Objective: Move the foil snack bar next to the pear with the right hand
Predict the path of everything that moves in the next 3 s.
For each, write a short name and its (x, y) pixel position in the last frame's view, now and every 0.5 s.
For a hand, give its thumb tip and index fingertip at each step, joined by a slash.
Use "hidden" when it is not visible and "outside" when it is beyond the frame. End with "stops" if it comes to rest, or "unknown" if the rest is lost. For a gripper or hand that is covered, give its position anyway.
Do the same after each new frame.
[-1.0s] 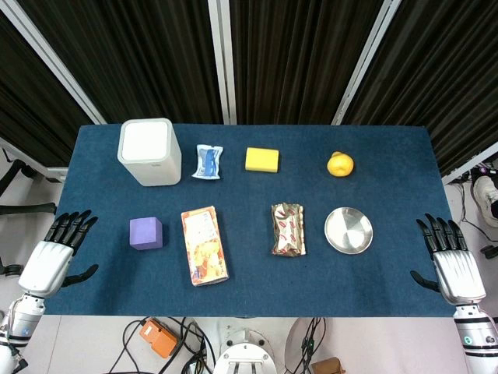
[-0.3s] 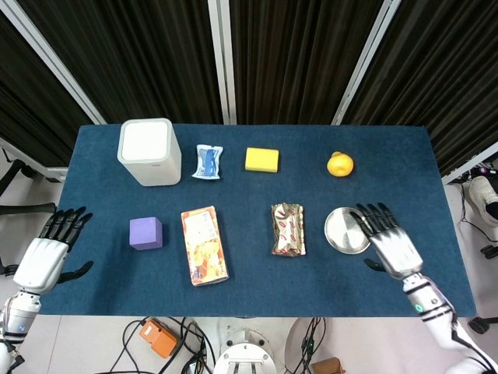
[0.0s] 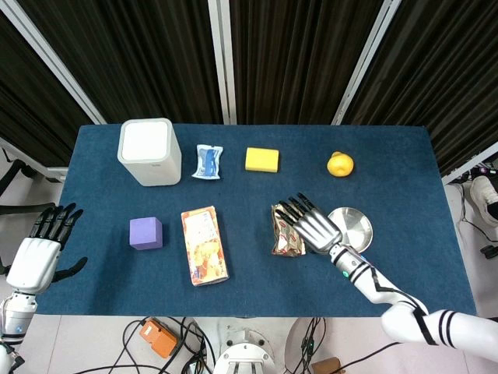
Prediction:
foil snack bar: (288, 230) (288, 231) (296, 223) (328, 201) (340, 191) (334, 190) (333, 190)
yellow pear: (340, 164) (340, 164) (340, 164) (340, 164) (340, 164) (343, 148) (344, 147)
left robot hand: (86, 258)/(82, 210) (83, 263)/(79, 215) (85, 263)/(81, 216) (88, 264)/(85, 216) (86, 265)/(84, 217) (85, 266)/(82, 218) (82, 266)/(77, 218)
right robot hand: (296, 246)/(276, 210) (278, 244)/(262, 218) (285, 229)/(277, 208) (318, 210)/(319, 181) (331, 204)/(333, 160) (331, 207)/(331, 161) (390, 252)/(398, 202)

